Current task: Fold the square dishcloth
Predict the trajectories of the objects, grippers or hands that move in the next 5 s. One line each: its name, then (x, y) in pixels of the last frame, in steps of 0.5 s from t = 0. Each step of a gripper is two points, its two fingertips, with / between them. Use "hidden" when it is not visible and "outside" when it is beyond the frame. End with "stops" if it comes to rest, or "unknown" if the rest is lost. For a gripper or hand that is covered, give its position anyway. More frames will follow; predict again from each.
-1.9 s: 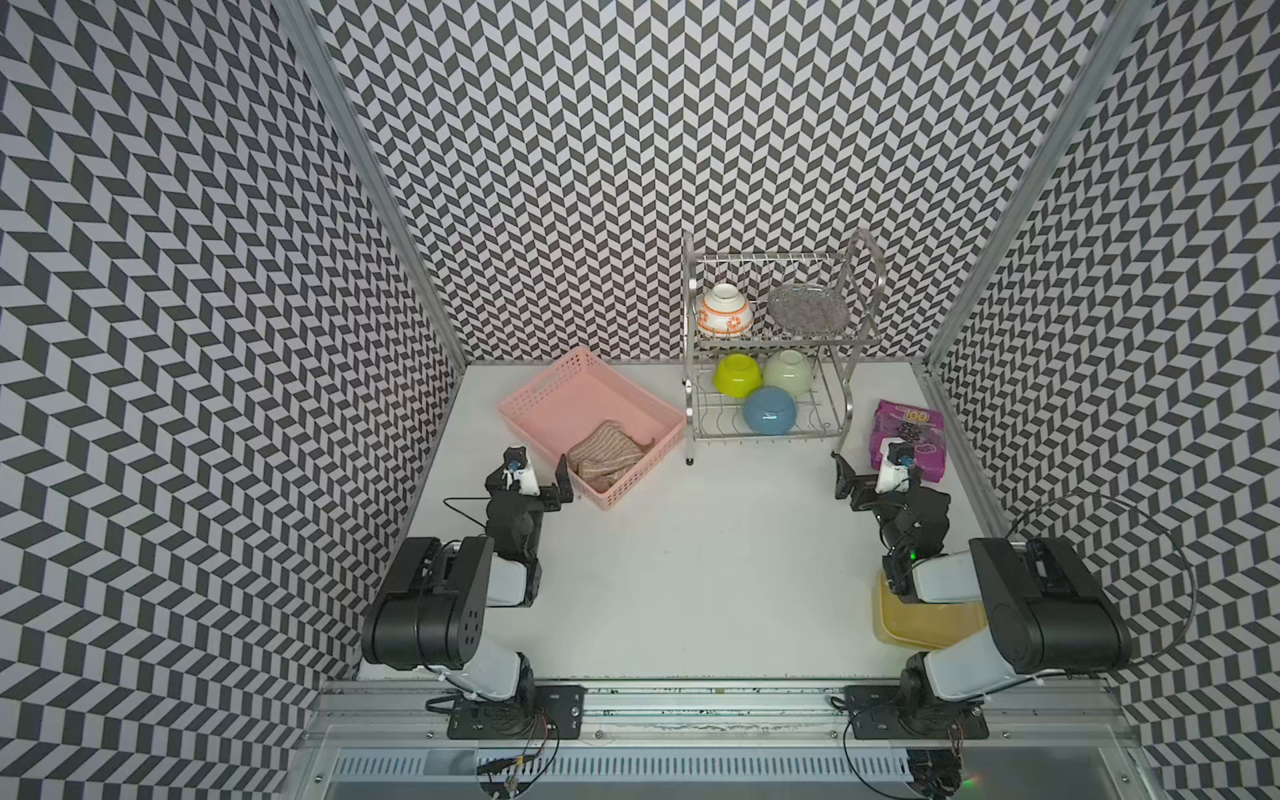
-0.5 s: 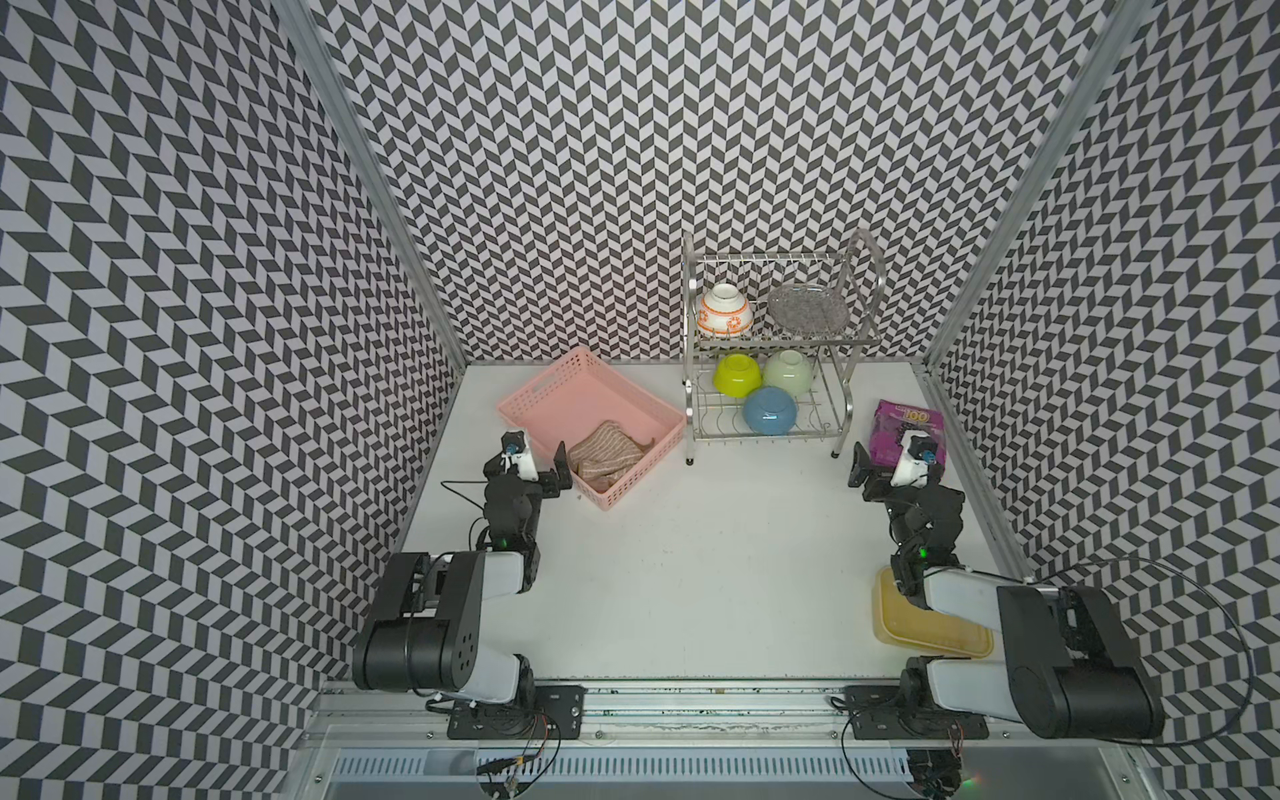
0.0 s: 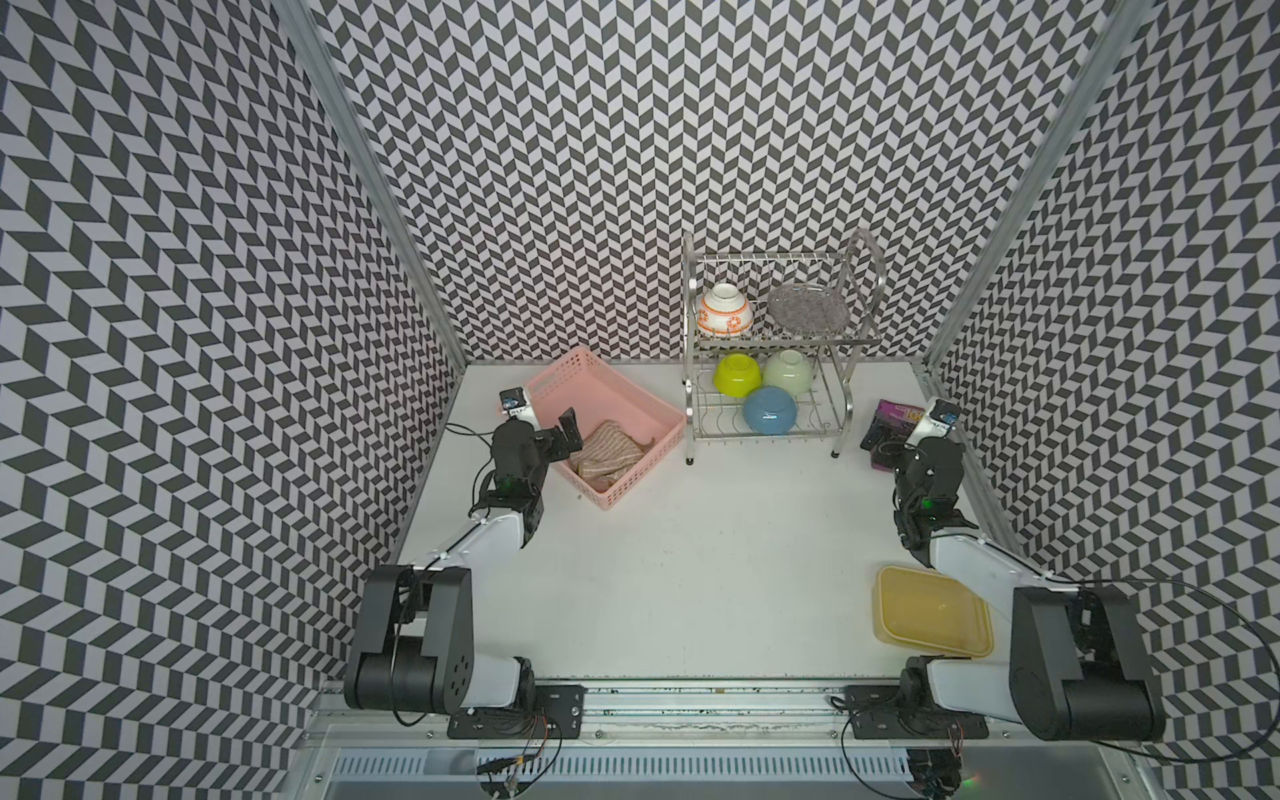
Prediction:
brown striped dishcloth: (606, 454) (606, 454) (606, 454) (603, 422) (656, 444) (721, 518) (724, 558) stops
robot's left gripper: (525, 422)/(572, 412) (580, 421)/(624, 416) (607, 439)/(614, 439) (600, 396)/(602, 396) (638, 405)/(640, 405) (739, 484)/(740, 485) (714, 530)/(736, 537) (686, 517)/(715, 521) (679, 537)/(708, 540) stops
robot's right gripper: (878, 413)/(927, 430) (876, 423)/(925, 441) (875, 423)/(925, 441) (868, 424)/(919, 441) (819, 426)/(869, 437) (808, 452)/(854, 462) (793, 485)/(832, 492) (772, 517)/(803, 518) (755, 544)/(783, 542) (756, 559)/(771, 557) (749, 550)/(769, 549)

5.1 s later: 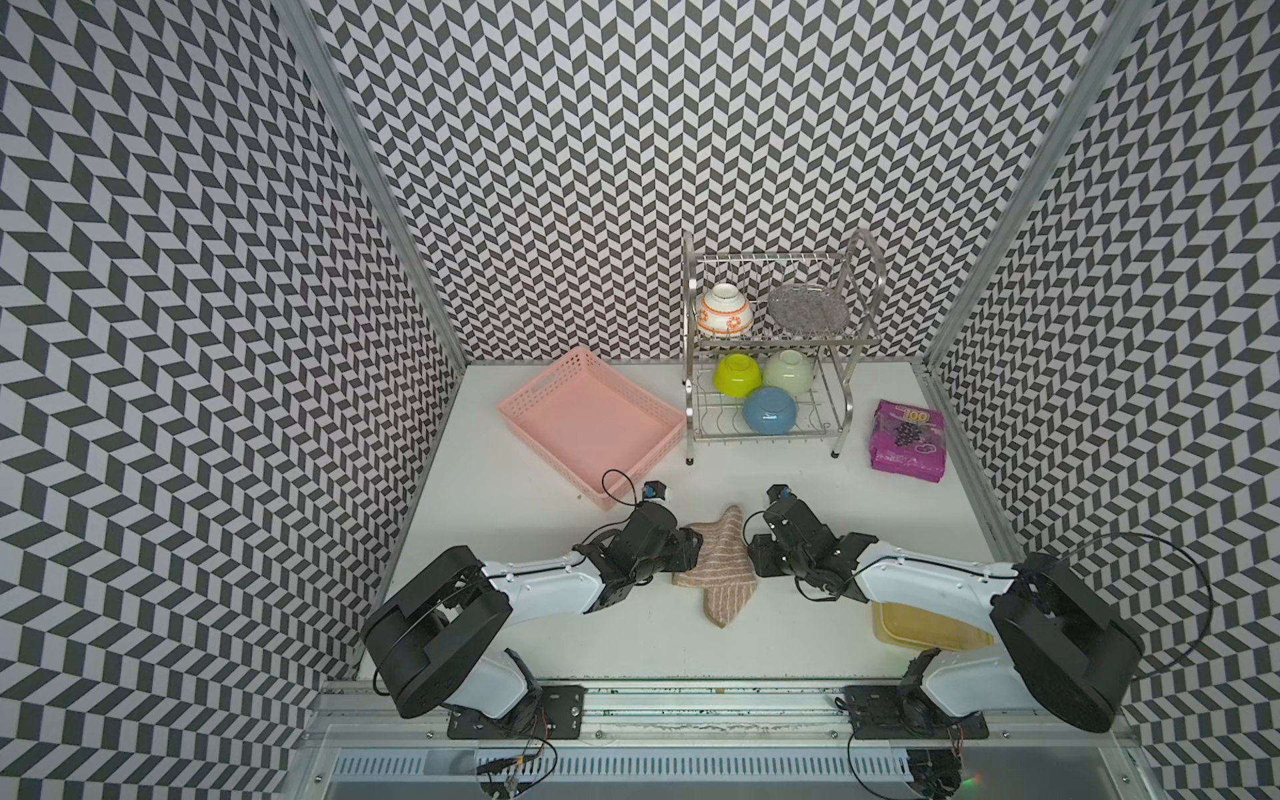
brown striped dishcloth: (720, 562) (726, 560) (736, 552) (736, 552) (738, 544) (722, 520) (729, 524) (737, 527) stops
robot's left gripper: (673, 540)/(701, 540) (673, 544)/(700, 543) (685, 535)/(709, 534) (691, 541)/(710, 541) (697, 526)/(698, 526) (670, 485)/(672, 486) (669, 486)/(670, 487) (684, 498)/(686, 498) (676, 478)/(687, 480) (685, 484)/(702, 486) (697, 539)/(707, 541)
robot's right gripper: (748, 550)/(768, 549) (764, 547)/(766, 547) (771, 529)/(772, 529) (770, 530)/(772, 530) (780, 517)/(782, 517) (803, 483)/(805, 483) (819, 471)/(821, 471) (796, 469)/(797, 469) (790, 455)/(791, 456) (775, 461)/(795, 464) (776, 522)/(795, 525)

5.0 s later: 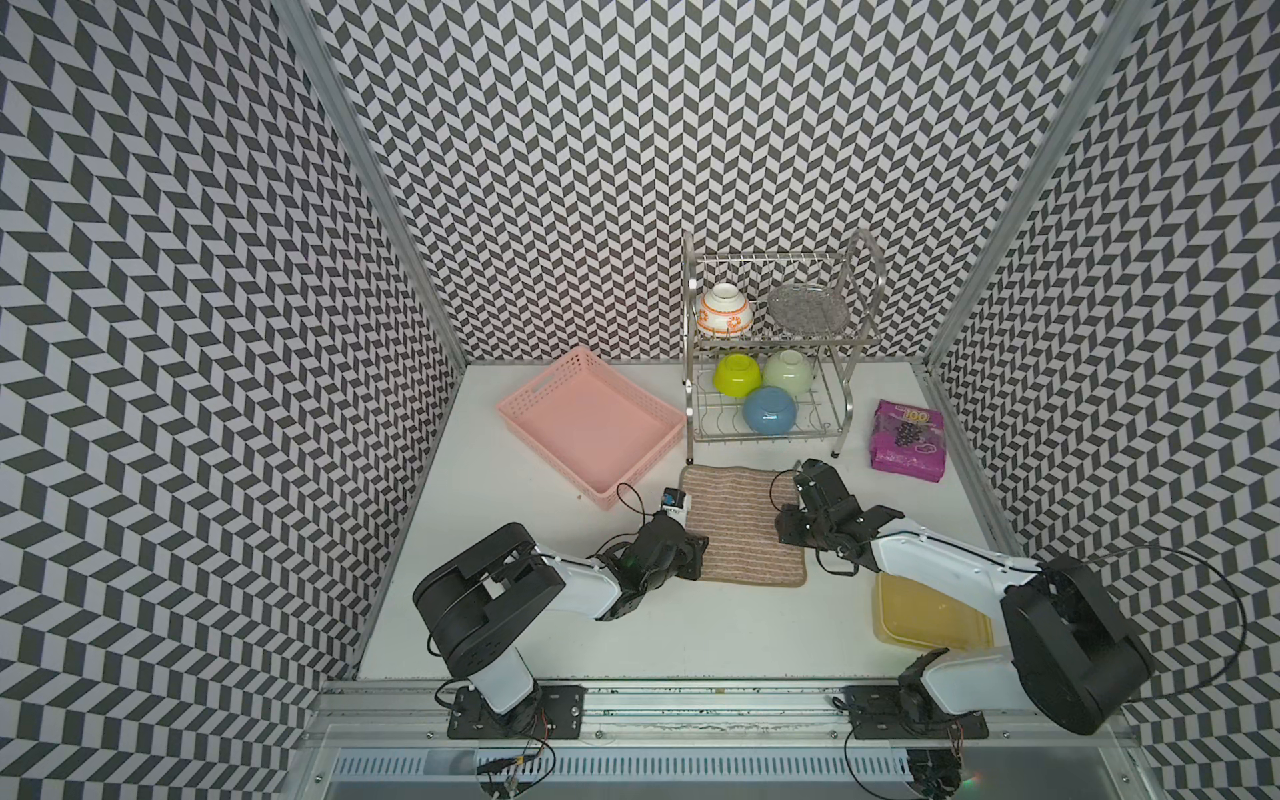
robot's left gripper: (697, 539)/(707, 541) (702, 566)/(712, 567) (695, 585)/(706, 586) (684, 554)/(720, 556) (658, 488)/(688, 485) (659, 485)/(685, 485) (663, 485)/(681, 486) (659, 489)/(680, 490) (661, 496)/(676, 497) (668, 497)/(670, 497) (671, 477)/(672, 477)
robot's right gripper: (776, 522)/(795, 525) (776, 558)/(793, 561) (776, 578)/(792, 582) (773, 528)/(795, 533) (780, 485)/(802, 491) (777, 481)/(797, 486) (775, 483)/(795, 489) (772, 481)/(792, 487) (769, 480)/(788, 485) (773, 475)/(777, 476) (782, 466)/(783, 467)

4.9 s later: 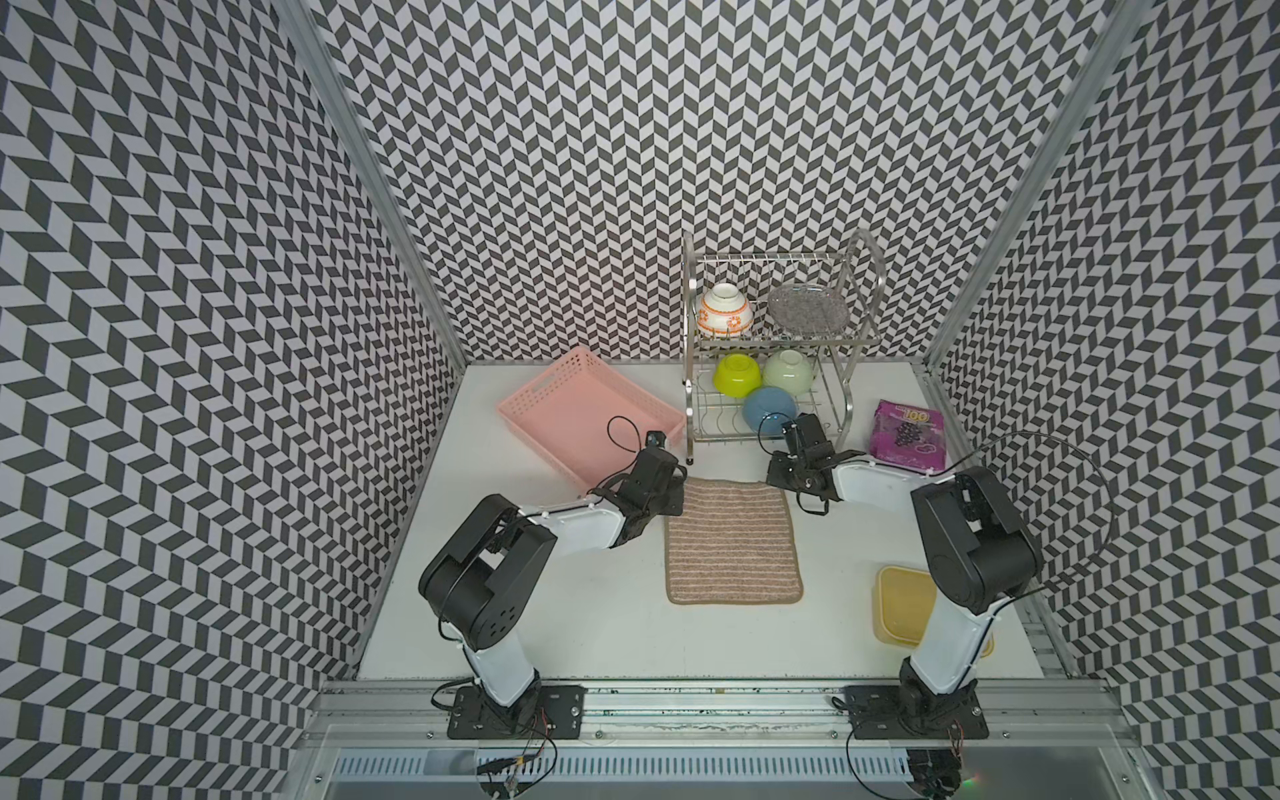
brown striped dishcloth: (732, 542) (728, 528) (724, 538) (726, 558) stops
robot's left gripper: (670, 485)/(671, 485) (665, 478)/(666, 478) (662, 497)/(663, 498) (663, 531)/(665, 531) (664, 554)/(665, 554) (660, 564)/(661, 565) (651, 569)/(670, 573) (643, 581)/(667, 581) (655, 597)/(673, 595) (662, 600)/(670, 599) (665, 602)/(668, 601)
robot's right gripper: (781, 471)/(782, 471) (787, 458)/(788, 458) (797, 488)/(798, 488) (795, 524)/(795, 524) (790, 543)/(792, 543) (788, 554)/(789, 554) (787, 562)/(794, 564) (785, 564)/(799, 569) (781, 563)/(800, 570) (780, 573)/(798, 580) (789, 585)/(792, 586)

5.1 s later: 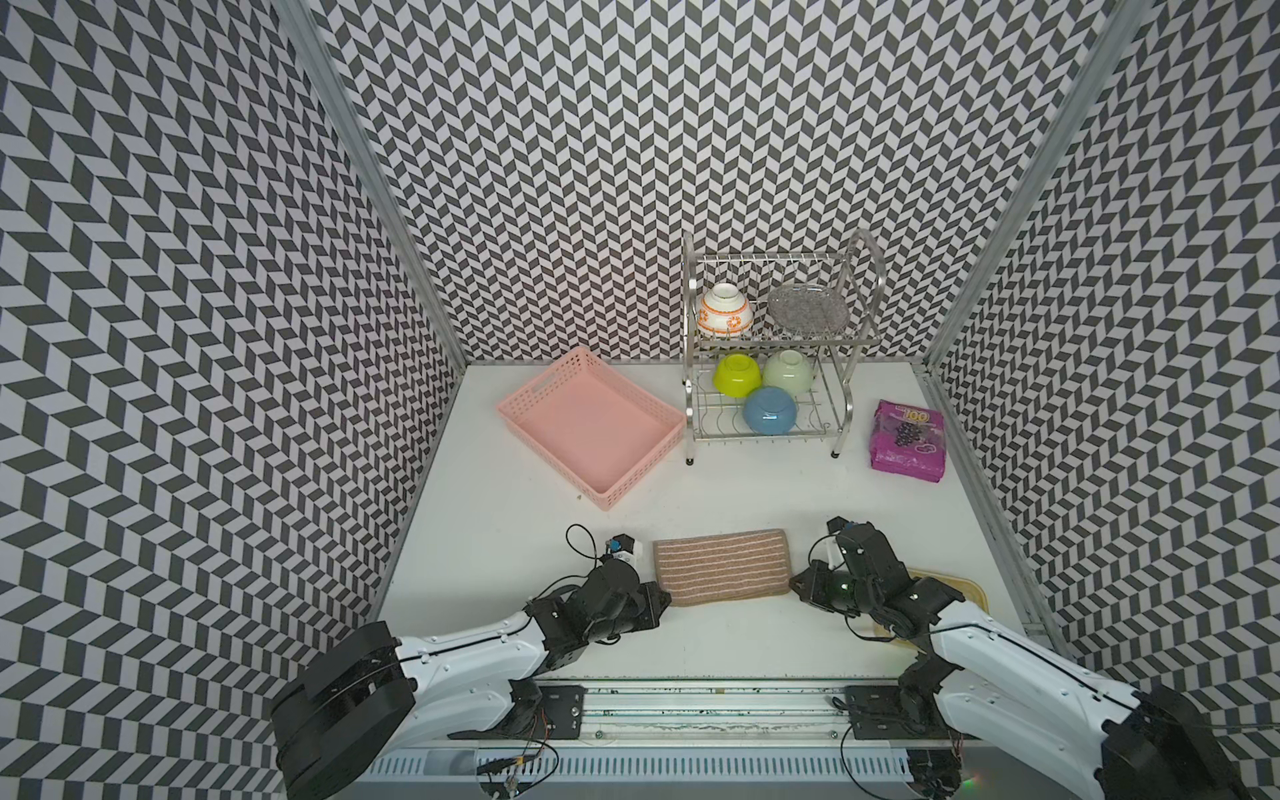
brown striped dishcloth: (722, 566) (720, 558) (720, 562) (721, 562) (721, 562) (721, 560) (718, 550) (715, 540) stops
robot's left gripper: (667, 600)/(668, 599) (667, 584)/(669, 584) (661, 598)/(665, 598) (646, 590)/(668, 587) (656, 548)/(672, 546) (654, 546)/(667, 544) (651, 531)/(664, 529) (642, 509)/(666, 506) (638, 540)/(659, 536) (647, 552)/(666, 550) (642, 551)/(658, 550)
robot's right gripper: (790, 584)/(791, 585) (785, 565)/(787, 565) (787, 578)/(788, 578) (785, 565)/(802, 570) (778, 528)/(789, 530) (762, 530)/(774, 532) (764, 522)/(774, 523) (763, 507)/(778, 509) (766, 512)/(785, 514) stops

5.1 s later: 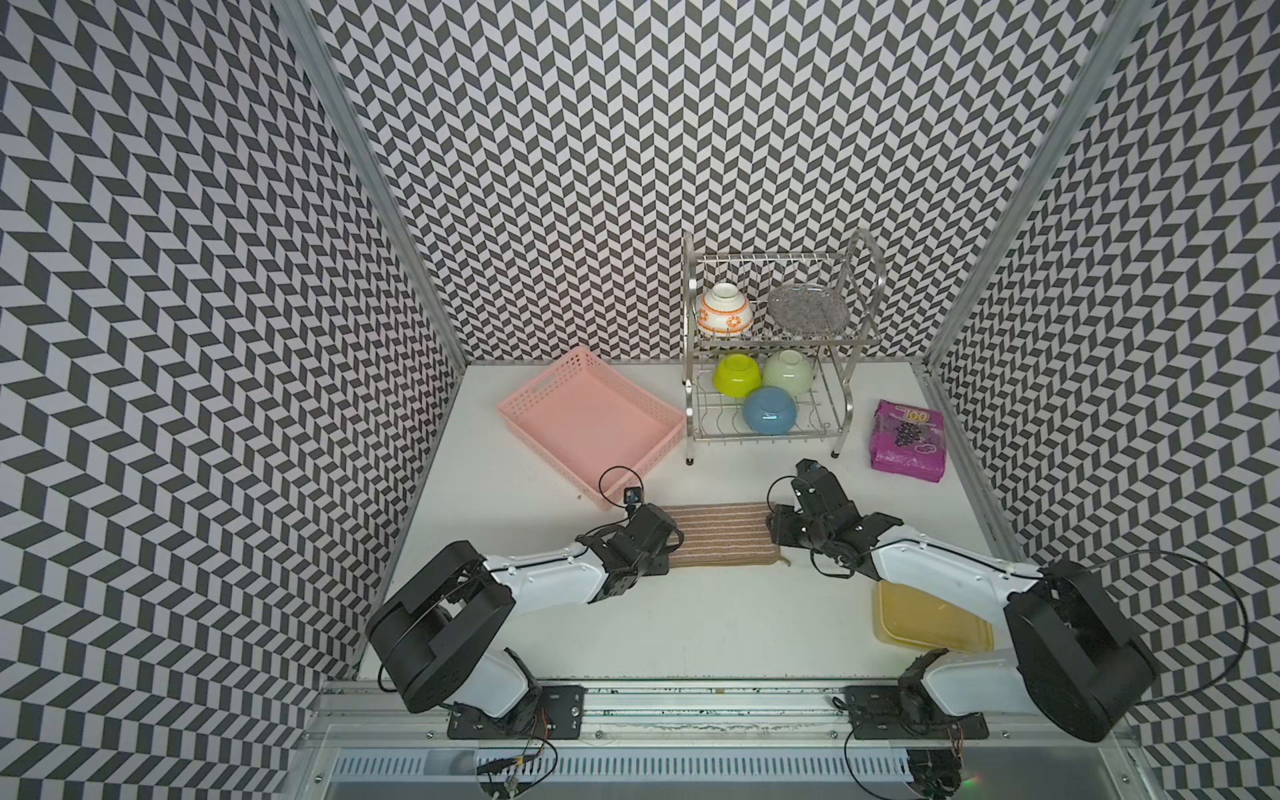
robot's left gripper: (642, 549)/(656, 548) (640, 546)/(642, 546) (635, 533)/(637, 533) (667, 518)/(669, 518) (711, 526)/(713, 526) (726, 537)/(728, 537) (733, 537)/(734, 538) (740, 538)/(741, 538) (744, 539)/(746, 540) (748, 540)/(749, 541) (743, 540)/(758, 544)
robot's right gripper: (767, 520)/(786, 523) (764, 533)/(783, 535) (752, 540)/(765, 543) stops

